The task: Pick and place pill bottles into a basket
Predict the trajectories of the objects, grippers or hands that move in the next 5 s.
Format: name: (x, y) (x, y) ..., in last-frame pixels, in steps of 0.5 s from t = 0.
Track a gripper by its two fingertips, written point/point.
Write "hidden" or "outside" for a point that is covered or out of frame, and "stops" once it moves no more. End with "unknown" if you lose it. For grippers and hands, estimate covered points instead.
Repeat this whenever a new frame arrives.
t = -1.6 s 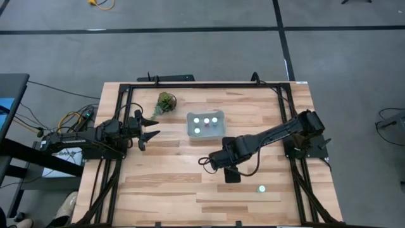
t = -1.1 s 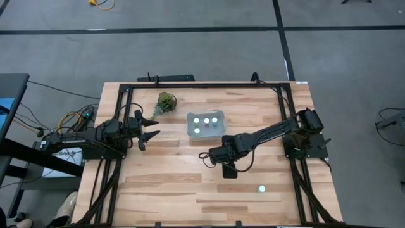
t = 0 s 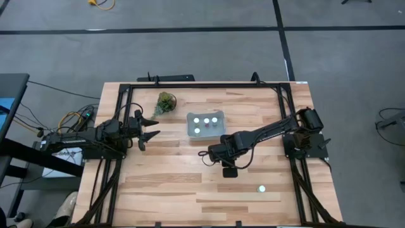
robot's right gripper: (224, 163)/(224, 159) (225, 165)/(224, 157) (226, 166)/(225, 157) (227, 165)/(226, 158) (225, 164)/(225, 159) (216, 148)/(215, 144) (210, 127)/(210, 122) (210, 133)/(209, 129) (208, 137)/(207, 133) (206, 136)/(205, 131) (206, 135)/(205, 127)

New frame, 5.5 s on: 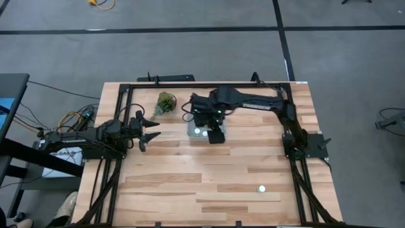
green pill bottle: (261, 189) (261, 189) (261, 189) hidden hidden hidden hidden hidden (226, 131) (217, 125) (212, 126)
robot's right gripper: (211, 137)/(209, 129) (225, 157)/(225, 147) (247, 177)/(249, 169) (262, 193)/(267, 185) (260, 195)/(266, 186) (259, 194)/(265, 185) (259, 191)/(261, 187) (244, 174)/(246, 170) (226, 137)/(228, 133) (221, 129)/(222, 125) (219, 129)/(219, 125)

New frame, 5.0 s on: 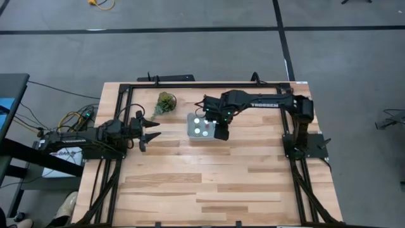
robot's right gripper: (219, 129)/(219, 125) (218, 132)/(218, 128) (217, 133)/(217, 128) (216, 132)/(217, 128) (215, 132)/(216, 127) (215, 133)/(216, 126) (212, 130)/(213, 121) (210, 128)/(210, 118) (230, 144)/(227, 134) (248, 155)/(243, 146) (261, 159)/(256, 150)

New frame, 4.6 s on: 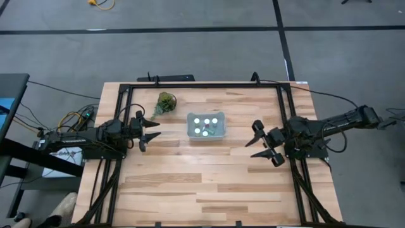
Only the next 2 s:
robot's right gripper: (251, 156)/(246, 147) (262, 159)/(257, 150) (265, 159)/(260, 151) (259, 160)/(255, 152) (253, 153)/(251, 145)

